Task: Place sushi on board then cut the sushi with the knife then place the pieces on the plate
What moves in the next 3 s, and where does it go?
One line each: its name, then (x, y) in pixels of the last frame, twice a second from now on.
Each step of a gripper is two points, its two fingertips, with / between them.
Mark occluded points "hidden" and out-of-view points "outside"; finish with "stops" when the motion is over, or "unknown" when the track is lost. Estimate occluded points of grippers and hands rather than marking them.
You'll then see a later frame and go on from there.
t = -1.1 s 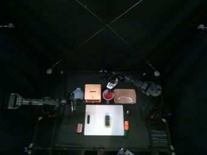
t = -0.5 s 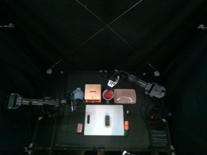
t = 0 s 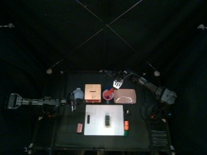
red plastic knife: (111, 92) (106, 98) (108, 106) (108, 113) stops
robot's left gripper: (85, 101)/(85, 101) (86, 101)/(86, 101) (86, 105)/(86, 106) (91, 106)/(90, 114) (97, 109)/(96, 117) (101, 111)/(100, 118) (102, 111)/(101, 119)
robot's right gripper: (113, 89)/(113, 89) (113, 99)/(113, 98) (116, 109)/(116, 108) (115, 114)/(115, 113) (114, 114)/(114, 113) stops

